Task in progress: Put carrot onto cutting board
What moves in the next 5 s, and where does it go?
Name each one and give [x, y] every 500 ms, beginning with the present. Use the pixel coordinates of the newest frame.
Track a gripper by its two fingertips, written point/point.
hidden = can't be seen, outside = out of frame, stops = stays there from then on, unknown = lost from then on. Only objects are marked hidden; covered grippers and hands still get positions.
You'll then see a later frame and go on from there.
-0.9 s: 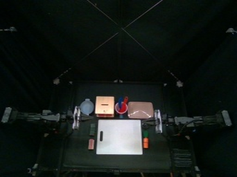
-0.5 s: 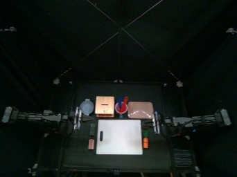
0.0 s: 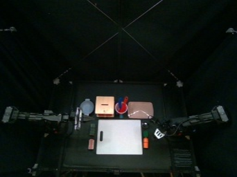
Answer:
orange toy carrot with green top: [146, 140] [146, 140] [146, 140] [146, 140] [133, 136] [123, 135] stops
robot's right gripper: [152, 137]/[152, 137] [148, 138]/[154, 137] [144, 138]/[152, 138] [142, 142]/[149, 142] [132, 140]/[138, 139] [118, 136]/[124, 136] [117, 136]/[124, 136] [117, 134]/[125, 134] [118, 131]/[125, 130] [117, 128]/[122, 123] [130, 130]/[132, 122]

